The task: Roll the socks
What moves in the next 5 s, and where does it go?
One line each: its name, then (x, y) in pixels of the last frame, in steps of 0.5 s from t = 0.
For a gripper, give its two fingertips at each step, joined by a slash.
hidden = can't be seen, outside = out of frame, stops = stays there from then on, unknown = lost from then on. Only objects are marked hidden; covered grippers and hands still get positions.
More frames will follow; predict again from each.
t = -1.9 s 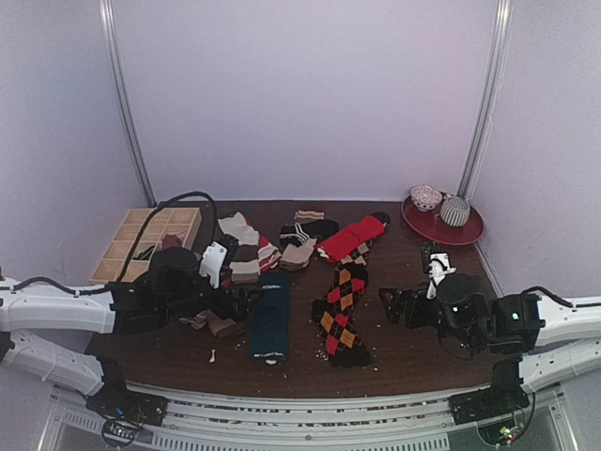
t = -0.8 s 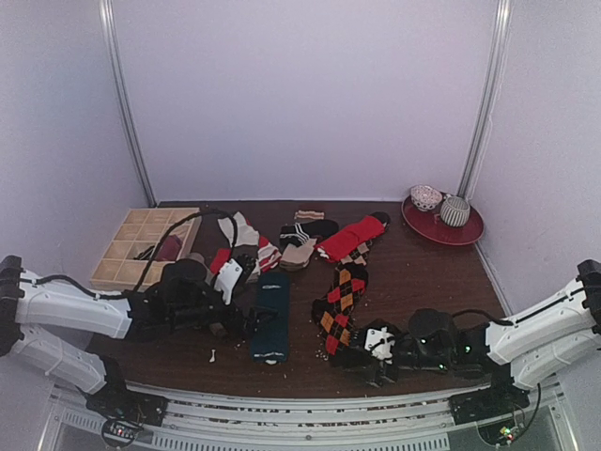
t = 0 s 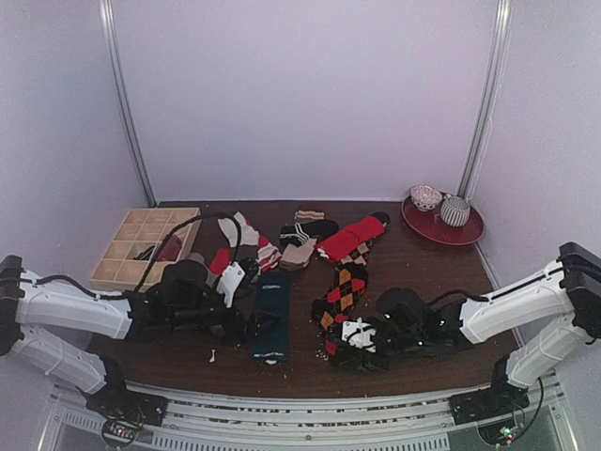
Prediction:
black, red and orange argyle sock: (342, 316) (342, 316) (342, 316) (341, 316) (340, 317) (336, 320) (332, 324) stops
right gripper: (331, 358)/(336, 366) (322, 354)/(327, 362) (305, 347)/(311, 353) (312, 342)/(317, 348) (360, 343)/(362, 353) (342, 353)/(344, 361) (325, 363)/(326, 369) (319, 358)/(321, 368) (311, 364)/(313, 373) (305, 367)/(307, 374) (311, 364)/(313, 370)

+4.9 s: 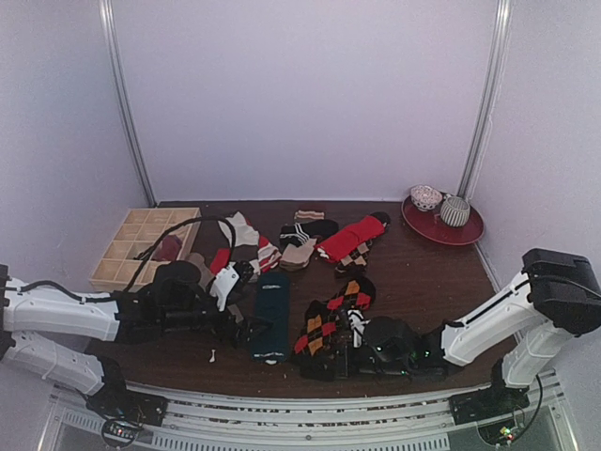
black, red and orange argyle sock: (332, 328) (334, 328) (334, 328) (334, 328) (334, 328) (335, 327) (339, 323) (344, 320) (345, 320) (345, 320) (340, 319)
left gripper: (272, 323)/(267, 329) (273, 323)/(267, 330) (273, 323)/(267, 330) (274, 323)/(267, 330) (276, 322)/(267, 330) (275, 329)/(267, 340) (287, 352)/(284, 364) (321, 374)/(321, 379) (331, 376)/(327, 382) (340, 367)/(335, 373) (341, 361)/(337, 367)
right gripper: (309, 364)/(311, 370) (326, 364)/(328, 370) (332, 365)/(335, 372) (329, 372)/(333, 382) (323, 379)/(327, 394) (319, 374)/(326, 387) (333, 364)/(339, 373) (344, 359)/(348, 365) (346, 359)/(349, 365) (346, 359)/(349, 365) (345, 345)/(349, 352)

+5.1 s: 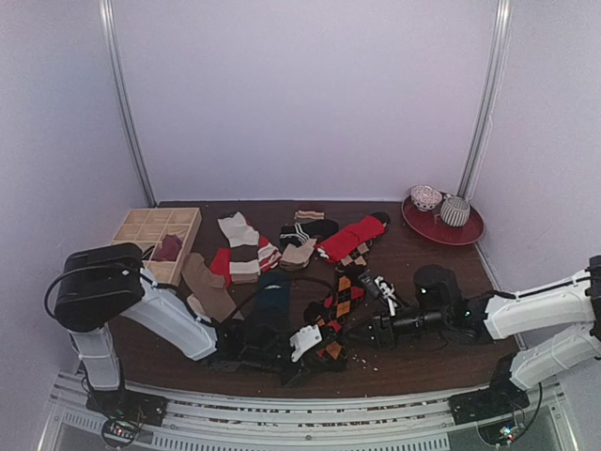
left gripper: (337, 362)/(333, 367) (328, 368)/(324, 373) (328, 368)/(324, 373) (322, 371)/(319, 376) (298, 362)/(286, 372) (322, 364)/(316, 372) (332, 363)/(328, 370) (333, 362)/(330, 368) (324, 363)/(320, 368) (318, 364)/(315, 369) (318, 364)/(314, 369)
right gripper: (344, 332)/(349, 341) (339, 368)/(339, 380) (321, 373)/(328, 389) (320, 372)/(329, 380) (344, 358)/(351, 364) (342, 360)/(347, 365) (342, 360)/(347, 365) (340, 350)/(347, 359) (334, 363)/(342, 376) (322, 378)/(331, 392) (311, 375)/(320, 388)

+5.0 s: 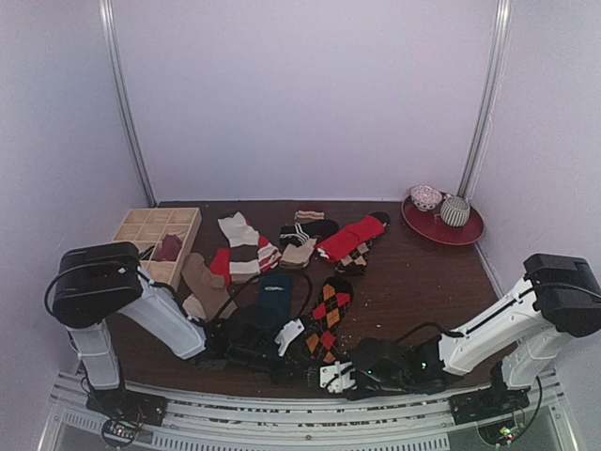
left gripper: (318, 364)/(315, 369) (300, 363)/(294, 372) (297, 365)/(288, 375) (320, 366)/(313, 377) (315, 378)/(311, 387) (322, 373)/(317, 387) (327, 368)/(323, 377) (321, 370)/(317, 376) (318, 371)/(314, 377) (313, 372)/(309, 378) (299, 373)/(295, 380)
right gripper: (311, 376)/(320, 389) (316, 367)/(325, 376) (321, 361)/(328, 367) (327, 371)/(334, 377) (329, 373)/(335, 379) (329, 373)/(335, 379) (331, 371)/(338, 377) (335, 373)/(334, 387) (320, 376)/(328, 390) (315, 372)/(324, 383) (319, 362)/(327, 370)

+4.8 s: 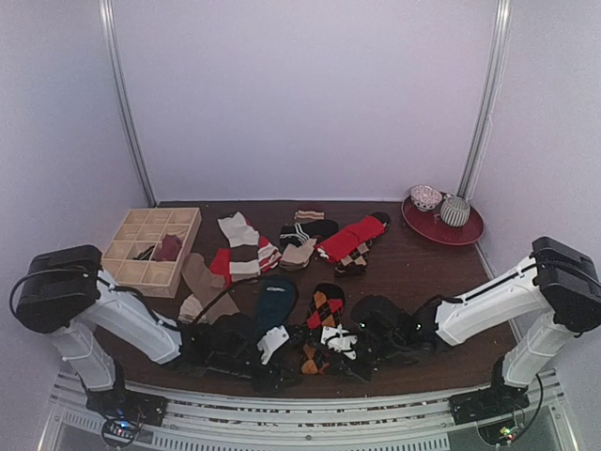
black, red and orange argyle sock: (322, 330) (318, 333) (323, 339) (325, 342) (324, 341) (321, 340) stops
left gripper: (302, 375)/(299, 381) (292, 369)/(286, 376) (307, 372)/(299, 383) (322, 375)/(314, 386) (324, 376)/(319, 384) (317, 377)/(314, 383) (315, 378)/(311, 383) (311, 380)/(307, 385) (299, 371)/(292, 380) (306, 367)/(296, 380) (311, 365)/(300, 381)
right gripper: (322, 362)/(330, 371) (313, 363)/(321, 369) (320, 372)/(327, 377) (326, 376)/(332, 381) (335, 371)/(341, 377) (333, 373)/(339, 383) (320, 377)/(329, 390) (315, 373)/(324, 385) (314, 366)/(322, 373) stops

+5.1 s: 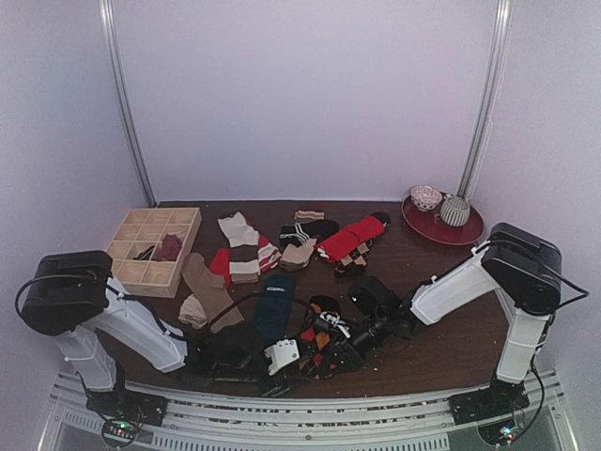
left gripper: (311, 365)/(300, 381) (316, 361)/(306, 376) (309, 363)/(304, 369) (309, 363)/(304, 369) (308, 363)/(303, 369) (307, 375)/(303, 384) (302, 375)/(303, 383) (302, 370)/(292, 385) (300, 360)/(286, 378) (301, 357)/(287, 376) (302, 356)/(288, 374)
right gripper: (317, 369)/(324, 375) (317, 369)/(324, 375) (329, 360)/(335, 370) (319, 379)/(326, 395) (307, 376)/(317, 389) (302, 366)/(314, 378) (307, 361)/(315, 368) stops

